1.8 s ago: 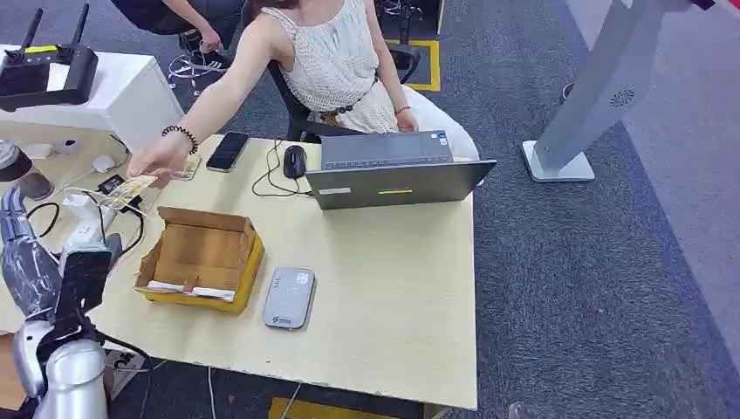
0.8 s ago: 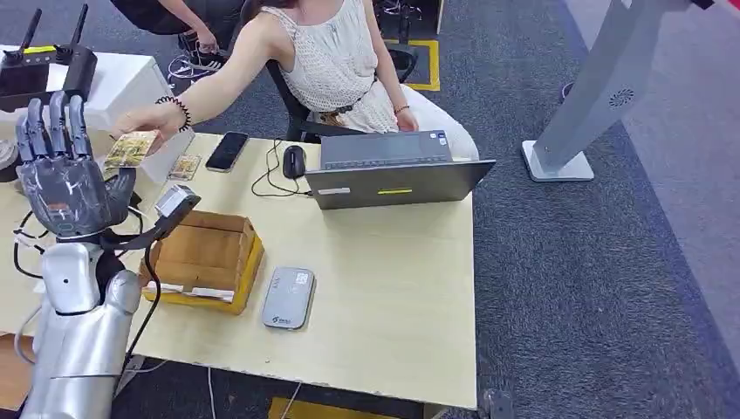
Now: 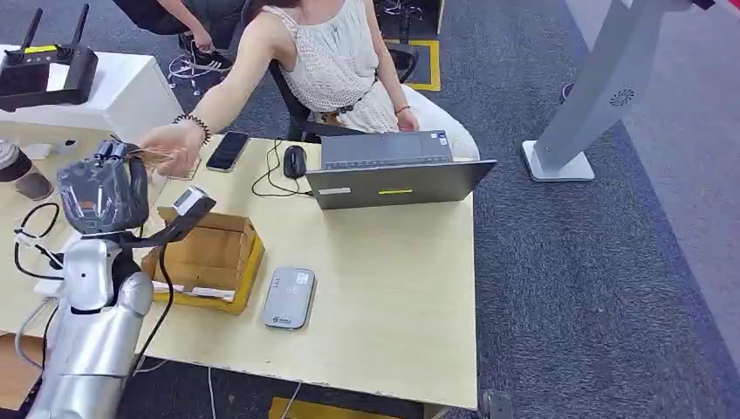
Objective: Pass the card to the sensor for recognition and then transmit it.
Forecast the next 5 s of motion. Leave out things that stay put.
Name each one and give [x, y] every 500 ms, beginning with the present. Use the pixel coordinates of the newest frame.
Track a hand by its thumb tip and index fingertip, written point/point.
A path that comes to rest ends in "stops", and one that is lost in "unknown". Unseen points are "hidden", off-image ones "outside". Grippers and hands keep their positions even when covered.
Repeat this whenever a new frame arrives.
yellow picture card: [145, 154] [201, 194] [258, 235] [277, 244] [238, 207] [199, 169] hidden hidden [249, 183] stops
left robot hand: [135, 159]/[125, 147] [198, 196]/[190, 183] [260, 232]/[255, 220] [288, 240]/[284, 227] [264, 205]/[259, 191] [240, 169]/[234, 155] [227, 139]/[220, 119] [261, 191]/[252, 119] [261, 302]/[257, 231] [238, 318]/[231, 248] [221, 325]/[212, 256]
human hand (seated woman's right) on the left: [139, 146]/[143, 163] [213, 136]/[215, 150] [287, 126]/[287, 136] [317, 125]/[318, 134] [280, 137]/[290, 149] [243, 148]/[261, 163] [220, 153]/[225, 169] [210, 148]/[220, 163] [304, 117]/[299, 131] [294, 129]/[295, 140] [284, 148]/[278, 161]
background person's hand: [213, 44]/[207, 52] [211, 40]/[206, 48] [208, 35]/[204, 44] [209, 32]/[205, 41] [212, 32]/[209, 41] [216, 31]/[213, 41] [217, 31]/[214, 41] [215, 31]/[212, 41] [222, 30]/[216, 39] [240, 3]/[236, 10] outside

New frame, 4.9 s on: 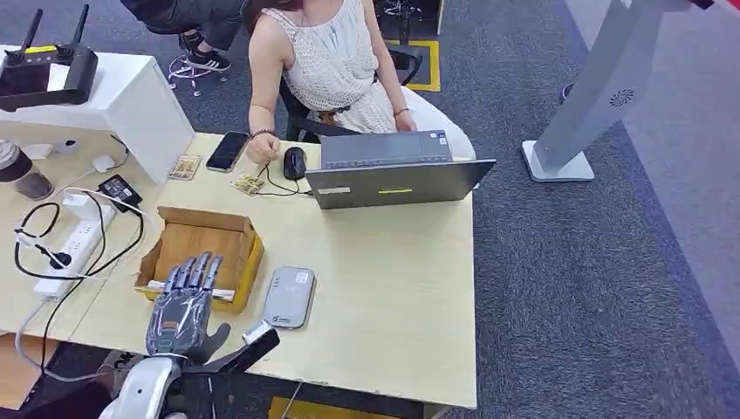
yellow picture card: hidden hidden hidden hidden hidden [201, 289] [203, 244] [221, 224] [238, 204] [248, 194] [247, 199]
open yellow cardboard box: [200, 260] [200, 260] [200, 260] [200, 260] [199, 263] [197, 275] stops
left robot hand: [227, 326]/[219, 257] [200, 318]/[185, 250] [203, 318]/[191, 251] [205, 316]/[196, 258] [202, 306]/[200, 283] [198, 290]/[195, 276] [193, 247]/[182, 232] [190, 239]/[158, 205] [188, 232]/[133, 177] [186, 227]/[118, 161] outside
human hand (seated woman's right) on the left: [277, 148]/[272, 157] [309, 148]/[303, 174] [305, 144]/[304, 167] [300, 141]/[299, 163] [296, 140]/[296, 160] [278, 137]/[277, 157] [218, 130]/[208, 151] [215, 146]/[210, 162] [212, 162]/[212, 173] [226, 168]/[226, 177] [264, 161]/[261, 170]

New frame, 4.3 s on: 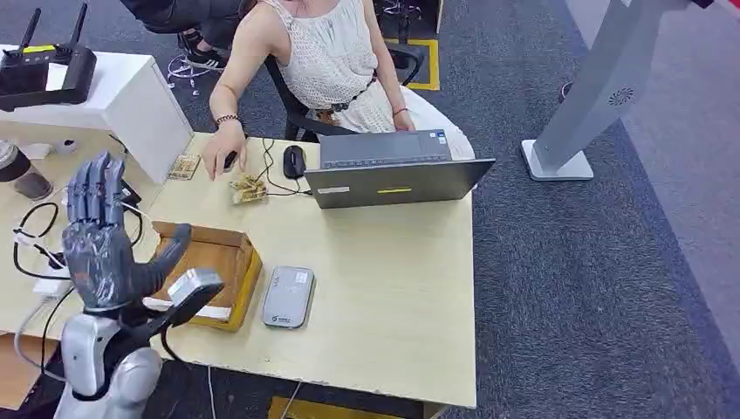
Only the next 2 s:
human hand (seated woman's right) on the left: [210, 171]/[213, 179] [249, 164]/[247, 173] [287, 156]/[281, 166] [296, 158]/[285, 171] [260, 174]/[244, 192]

